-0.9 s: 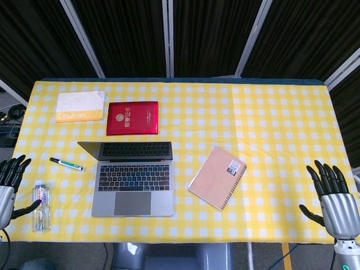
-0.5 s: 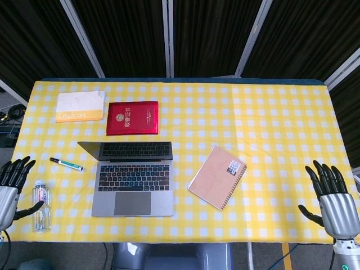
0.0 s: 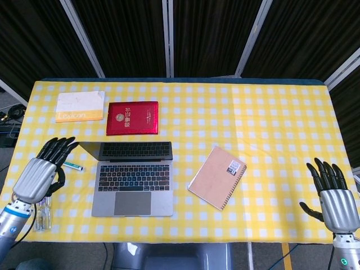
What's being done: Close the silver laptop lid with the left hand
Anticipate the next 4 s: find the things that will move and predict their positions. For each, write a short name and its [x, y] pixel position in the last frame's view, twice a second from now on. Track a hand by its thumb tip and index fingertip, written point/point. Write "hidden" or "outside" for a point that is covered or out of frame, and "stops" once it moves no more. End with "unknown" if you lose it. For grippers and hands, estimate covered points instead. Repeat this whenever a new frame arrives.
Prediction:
silver laptop: [132, 179] [132, 179] [132, 179] [133, 182] [135, 191] stops
left hand: [48, 195]/[78, 143] [76, 170]/[107, 132] [76, 168]/[112, 138] [77, 173]/[113, 148] [76, 191]/[114, 167] [78, 204]/[116, 182] [86, 212]/[121, 192] [92, 217]/[127, 199] [99, 221]/[131, 205]

